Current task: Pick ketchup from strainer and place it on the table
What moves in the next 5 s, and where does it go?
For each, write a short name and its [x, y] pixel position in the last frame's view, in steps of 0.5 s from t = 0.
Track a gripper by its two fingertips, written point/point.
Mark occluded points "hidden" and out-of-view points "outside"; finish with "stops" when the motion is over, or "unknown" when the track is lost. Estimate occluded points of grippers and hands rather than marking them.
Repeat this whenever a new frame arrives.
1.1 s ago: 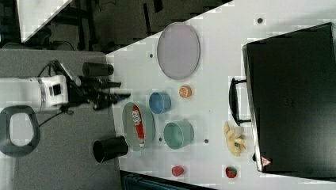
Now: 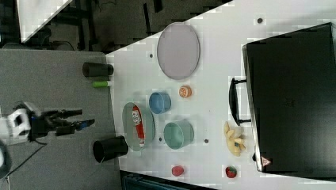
red ketchup bottle: [138, 125] [138, 125] [138, 125] [138, 125] [139, 125] [139, 125] [137, 126] [127, 126] [113, 125] [123, 113] [144, 96]
black robot gripper: [82, 112]/[94, 121] [91, 131]/[100, 133] [106, 137]/[113, 135] [126, 131]/[133, 130] [132, 129]/[138, 128] [138, 127]/[142, 126] [138, 127]/[142, 127] [128, 129]/[133, 128] [114, 127]/[120, 127] [124, 116]/[131, 115] [146, 100]/[153, 99]

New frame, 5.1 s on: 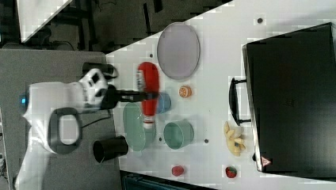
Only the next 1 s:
red ketchup bottle: [149, 92] [173, 100] [190, 105]
black robot gripper: [152, 96]/[158, 95] [176, 105]/[181, 104] [192, 110]/[197, 109]

